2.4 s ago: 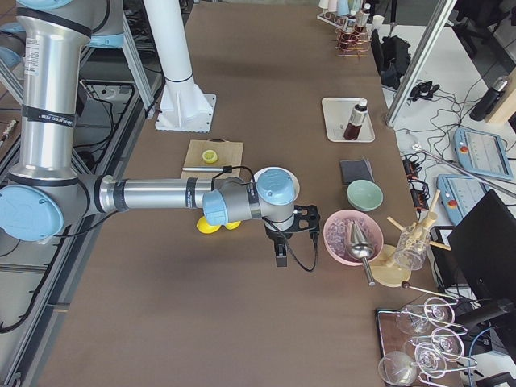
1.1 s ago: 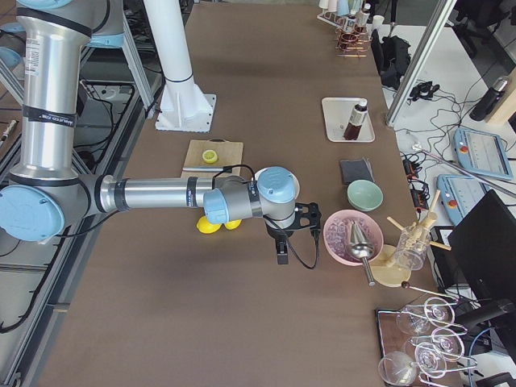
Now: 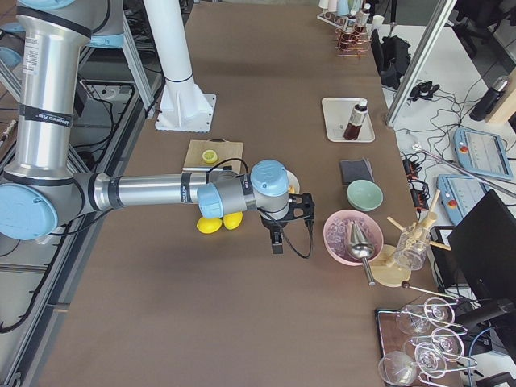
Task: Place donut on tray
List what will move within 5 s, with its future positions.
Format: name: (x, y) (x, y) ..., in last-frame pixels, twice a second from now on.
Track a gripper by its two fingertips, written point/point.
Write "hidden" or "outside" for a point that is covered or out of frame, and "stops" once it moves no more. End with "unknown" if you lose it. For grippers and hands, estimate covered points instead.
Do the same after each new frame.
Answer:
white plate: (276, 188) (276, 188) (276, 188) (276, 188) (276, 188) (276, 185) (276, 183) (279, 170) (285, 153) (288, 137) (289, 117)
golden donut: (283, 193) (283, 193) (283, 193) (283, 193) (283, 193) (283, 190) (283, 187) (286, 173) (291, 156) (294, 139) (295, 119)
robot's left gripper: outside outside outside outside outside outside outside outside outside (289, 14)/(290, 19) (284, 36)/(287, 40)
robot's right gripper: (277, 221)/(278, 247) (279, 207)/(280, 232) (282, 196)/(281, 217) (279, 197)/(279, 214) (276, 199)/(276, 212) (276, 202)/(276, 205) (276, 203)/(276, 203) (279, 191)/(279, 191) (285, 169)/(285, 170) (287, 146)/(287, 147) (285, 129)/(285, 130)

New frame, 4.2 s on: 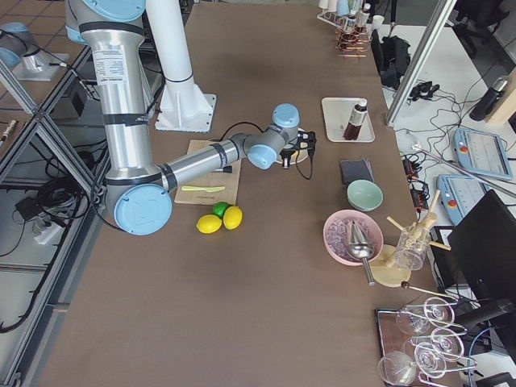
white plate: (288, 147) (289, 128) (289, 109) (283, 99) (276, 91) (274, 87) (272, 82) (273, 81) (280, 83) (300, 87) (321, 91)
golden donut: (294, 149) (295, 130) (295, 110) (289, 101) (281, 93) (279, 88) (278, 83) (279, 82) (287, 84) (307, 89) (326, 93)
robot's left gripper: outside/(289, 4) (287, 25)/(289, 29) (280, 45)/(284, 49) (276, 54)/(279, 59) (276, 59)/(279, 63) (273, 63)/(275, 67) (272, 67)/(273, 68) (272, 68)/(273, 68) (275, 69)/(275, 69) (294, 73)/(294, 73) (318, 82)/(318, 82)
robot's right gripper: (287, 159)/(287, 159) (286, 137)/(286, 138) (285, 123)/(285, 123) (276, 111)/(276, 112) (269, 101)/(269, 101) (267, 93)/(267, 94) (267, 92)/(266, 93) (267, 89)/(267, 90) (276, 88)/(272, 97) (281, 107)/(277, 124) (283, 145)/(284, 162)

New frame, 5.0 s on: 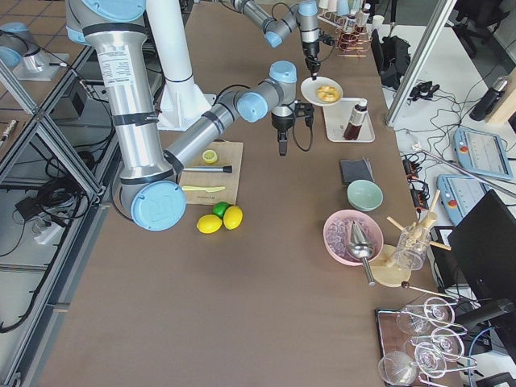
white plate: (322, 91) (337, 99) (346, 105) (346, 107) stops
golden donut: (327, 94) (343, 101) (351, 106) (350, 108) stops
robot's left gripper: (319, 83)/(319, 83) (333, 91)/(333, 91) (338, 94)/(338, 94) (336, 97)/(337, 97) (335, 94)/(338, 97) (328, 68)/(332, 71) (321, 23)/(319, 29) outside/(301, 1) outside stops
robot's right gripper: (283, 147)/(285, 164) (292, 183)/(298, 202) (289, 201)/(297, 222) (288, 204)/(295, 225) (288, 205)/(295, 227) (291, 209)/(298, 231) (297, 223)/(305, 247) (301, 235)/(309, 260) (299, 242)/(307, 268) stops

